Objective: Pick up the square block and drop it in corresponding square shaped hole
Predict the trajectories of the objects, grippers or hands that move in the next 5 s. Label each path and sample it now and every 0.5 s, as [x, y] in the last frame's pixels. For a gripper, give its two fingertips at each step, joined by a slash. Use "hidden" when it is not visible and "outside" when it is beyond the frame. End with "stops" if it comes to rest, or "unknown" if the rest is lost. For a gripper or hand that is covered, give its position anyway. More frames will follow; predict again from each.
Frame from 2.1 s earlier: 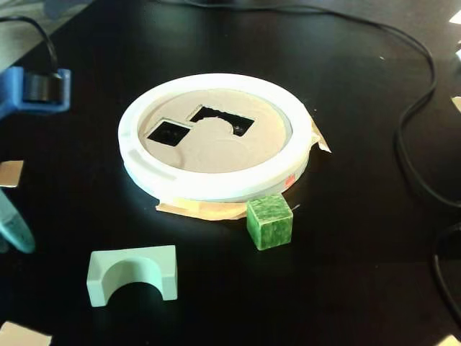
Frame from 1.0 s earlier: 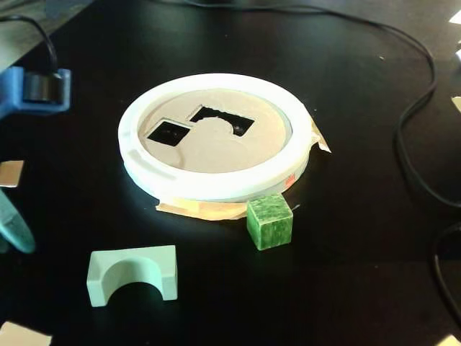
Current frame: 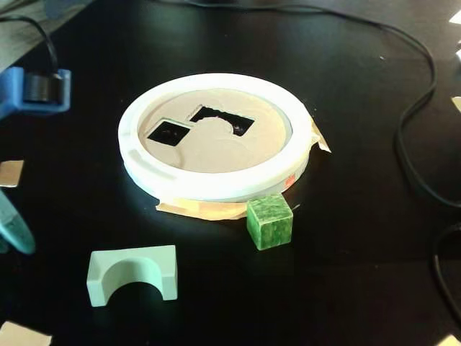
green wooden cube: [269, 221] [269, 221] [269, 221] [269, 221] [269, 221] [269, 221] [262, 223] [242, 197] [214, 127] [191, 59] [160, 95]
gripper: [17, 261]/[45, 270] [27, 238]/[49, 232] [108, 105]/[136, 49] [224, 156]/[298, 119] [246, 199]/[320, 175] [239, 221]/[311, 201] [239, 223]/[268, 215] [229, 214]/[255, 208] [198, 136]/[227, 129] [173, 52]/[198, 48] [147, 96]/[170, 99]

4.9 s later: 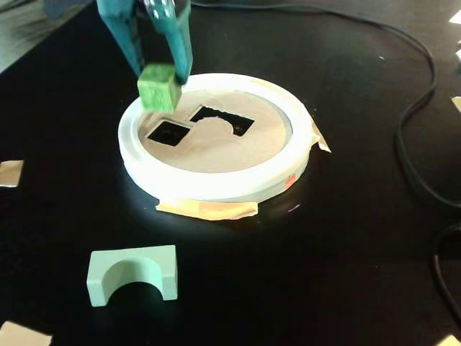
green wooden cube: [159, 88] [164, 116] [170, 122] [169, 128] stops
gripper: [148, 83]/[172, 85] [157, 107]/[179, 109] [157, 115]/[198, 121] [138, 102]/[194, 111] [151, 84]/[210, 90] [155, 110]/[213, 121] [165, 123]/[222, 133] [162, 141]/[218, 154] [165, 144]/[221, 158] [165, 60]/[226, 59] [7, 70]/[39, 40]

